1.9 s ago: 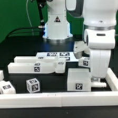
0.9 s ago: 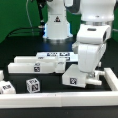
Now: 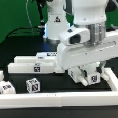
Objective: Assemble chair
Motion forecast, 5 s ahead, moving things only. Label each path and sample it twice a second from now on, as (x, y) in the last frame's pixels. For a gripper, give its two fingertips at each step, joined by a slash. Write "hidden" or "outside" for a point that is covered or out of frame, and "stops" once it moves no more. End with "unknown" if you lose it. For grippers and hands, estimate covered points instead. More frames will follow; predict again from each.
gripper: (87, 76)/(98, 73) (84, 75)/(95, 73) (80, 75)/(97, 72) (73, 70)/(94, 68) (71, 68)/(92, 66) (78, 75)/(99, 75) (70, 71)/(91, 70) (71, 71)/(91, 69) (71, 78)/(91, 77) (68, 81)/(89, 79) (73, 80)/(82, 80)

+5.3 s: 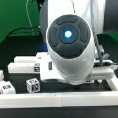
white chair seat: (85, 72) (85, 61) (84, 56) (81, 64) (73, 74) (88, 77) (93, 79) (96, 80) stops
gripper: (76, 80)/(80, 80) (76, 75)/(80, 75) (73, 50)/(76, 50) (71, 54)/(75, 53) (60, 56)/(64, 56) (75, 59)/(80, 59) (81, 60)/(85, 60) (78, 61)/(87, 61) (75, 63)/(103, 59) (77, 64)/(103, 58) (69, 76)/(97, 75)

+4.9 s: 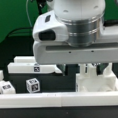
white chair seat: (96, 80) (96, 80) (96, 80) (96, 80) (96, 80) (96, 77) (88, 66) (87, 69) (92, 77) (96, 84) (96, 86)
gripper: (69, 74)/(96, 73) (68, 80)/(95, 79) (69, 84)/(95, 83) (68, 86)/(93, 87) (75, 87)/(85, 87) (79, 87)/(80, 87) (69, 68)/(71, 68) (67, 68)/(68, 68) (71, 79)/(72, 79) (79, 86)/(80, 86) (75, 87)/(83, 86)

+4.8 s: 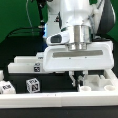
gripper: (78, 86)/(79, 86) (66, 82)/(86, 80) (60, 74)/(84, 73) (64, 65)/(88, 63) (65, 66)/(88, 64) (75, 64)/(96, 64) (78, 57)/(92, 59) (79, 56)/(91, 60) (82, 54)/(92, 59) (83, 55)/(91, 60) (83, 57)/(90, 62)

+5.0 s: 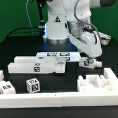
white threaded chair leg: (89, 63) (91, 63) (90, 62) (90, 62) (90, 62) (90, 62) (90, 61) (91, 61) (88, 61) (86, 62) (89, 62)
gripper: (83, 57)/(90, 62) (86, 59)/(87, 60) (87, 59)/(87, 59) (84, 56)/(87, 59) (85, 56)/(90, 62) (85, 58)/(90, 64) (87, 59)/(91, 61) (88, 59)/(92, 61) (86, 59)/(90, 61) (82, 60)/(87, 62) (87, 61)/(94, 61)

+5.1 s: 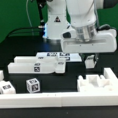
white threaded chair leg: (90, 61) (90, 62) (90, 62) (90, 62) (90, 62) (90, 62) (87, 57) (87, 52) (92, 53) (96, 54) (98, 57)
gripper: (87, 61)/(94, 61) (83, 60)/(97, 60) (82, 60)/(98, 61) (80, 61)/(96, 60) (81, 62)/(97, 63) (84, 62)/(93, 63) (81, 57)/(88, 57) (82, 50)/(89, 49) (78, 51)/(87, 49) (79, 53)/(89, 51) (93, 48)/(104, 46)

